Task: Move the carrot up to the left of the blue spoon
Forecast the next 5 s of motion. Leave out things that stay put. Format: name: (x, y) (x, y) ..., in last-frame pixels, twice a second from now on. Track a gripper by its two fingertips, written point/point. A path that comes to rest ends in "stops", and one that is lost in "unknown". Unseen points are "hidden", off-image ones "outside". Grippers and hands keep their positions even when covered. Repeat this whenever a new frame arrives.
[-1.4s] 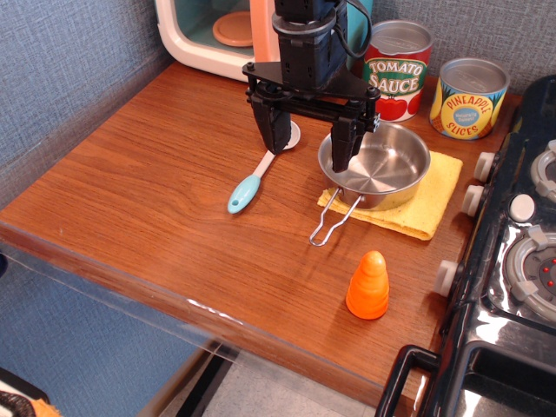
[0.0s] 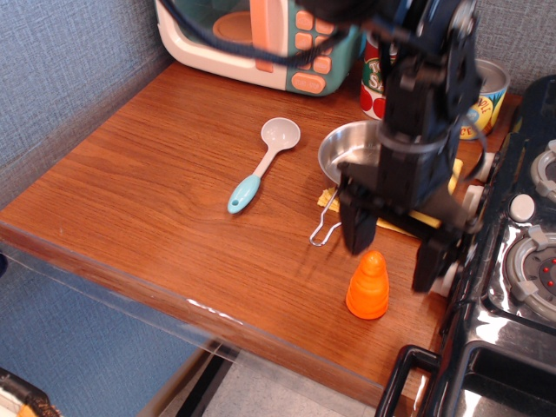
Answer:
orange toy carrot: (368, 288) (373, 288) (376, 287) (376, 286) (377, 286) (378, 285) (378, 285) (376, 270) (317, 171) (223, 129) (160, 106)
black robot gripper: (357, 253)/(421, 290) (345, 288)/(407, 328) (339, 302)/(401, 342) (344, 285)/(406, 323) (349, 268)/(412, 303) (353, 258)/(414, 291) (354, 279)/(402, 309) (353, 264)/(395, 287) (295, 174)/(335, 182) (202, 135)/(240, 136) (141, 115)/(176, 111)

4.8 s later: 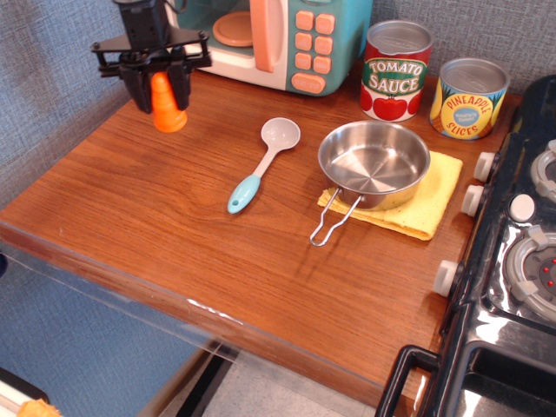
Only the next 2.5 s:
orange toy carrot: (166, 103) (156, 113) (153, 120) stops
black robot gripper: (147, 112)/(182, 109) (138, 121)/(172, 116) (133, 129)/(172, 124) (135, 113)/(184, 108) (145, 82)/(206, 79) (178, 81)/(235, 86)

